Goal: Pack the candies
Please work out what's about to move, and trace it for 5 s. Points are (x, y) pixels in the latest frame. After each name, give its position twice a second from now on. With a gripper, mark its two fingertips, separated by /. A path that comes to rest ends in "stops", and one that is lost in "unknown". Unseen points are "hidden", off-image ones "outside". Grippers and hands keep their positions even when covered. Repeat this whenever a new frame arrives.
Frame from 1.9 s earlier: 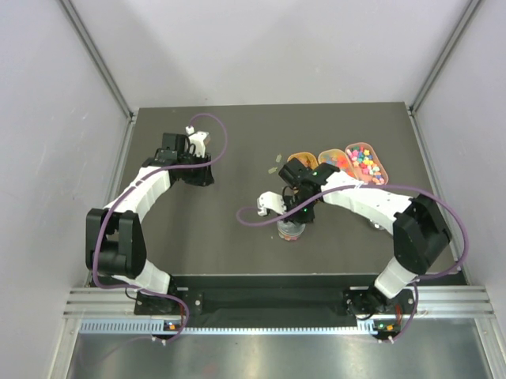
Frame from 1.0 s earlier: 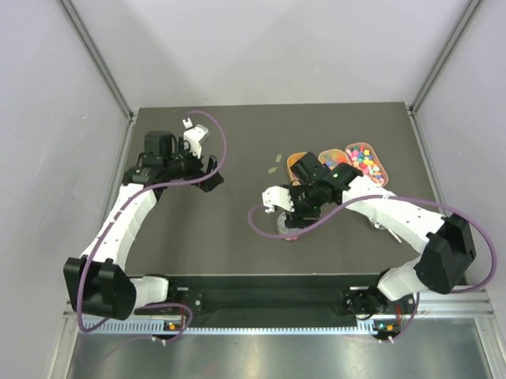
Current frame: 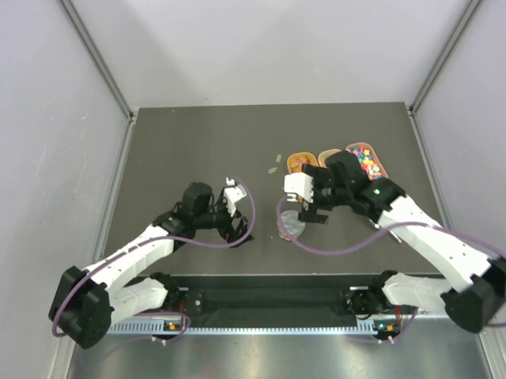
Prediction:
robot's left gripper: (241, 216)/(254, 236) (263, 233)/(272, 257) (277, 220)/(288, 242) (284, 221)/(293, 243) (285, 223)/(293, 242) (285, 223)/(293, 242) (285, 222)/(293, 242) (285, 222)/(293, 242) (286, 223)/(294, 243) (282, 225)/(291, 244) (278, 223)/(288, 242)
robot's right gripper: (304, 213)/(306, 182) (313, 220)/(316, 191) (314, 235)/(313, 208) (311, 229)/(301, 203) (310, 227)/(292, 204) (305, 231)/(285, 211) (304, 231)/(285, 212) (302, 230)/(286, 215) (301, 234)/(289, 216) (294, 236)/(288, 217) (289, 236)/(287, 216)

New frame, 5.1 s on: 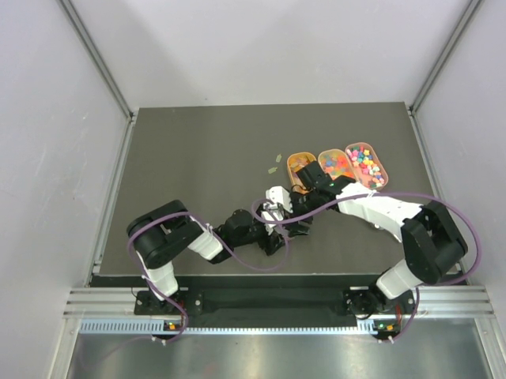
robot's right gripper: (288, 235)/(286, 215) (285, 239)/(283, 213) (306, 227)/(297, 203) (299, 217)/(281, 196) (295, 228)/(273, 210) (296, 232)/(274, 214) (295, 232)/(274, 214) (293, 233)/(272, 214) (288, 231)/(273, 215) (285, 232)/(273, 215) (279, 234)/(273, 215)

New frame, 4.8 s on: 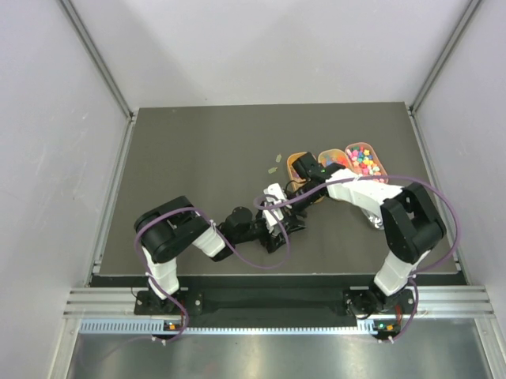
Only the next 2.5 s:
clear candy jar with silver lid: (281, 225) (279, 224) (276, 224) (272, 223) stops
robot's left gripper: (280, 218)/(290, 239) (279, 218)/(289, 240) (279, 218)/(288, 239) (269, 218)/(280, 239) (265, 217)/(277, 238) (267, 212)/(279, 235)
robot's right gripper: (281, 234)/(273, 215) (278, 234)/(272, 215) (277, 234)/(272, 214) (272, 233)/(268, 209) (273, 230)/(267, 207) (277, 216)/(273, 194)

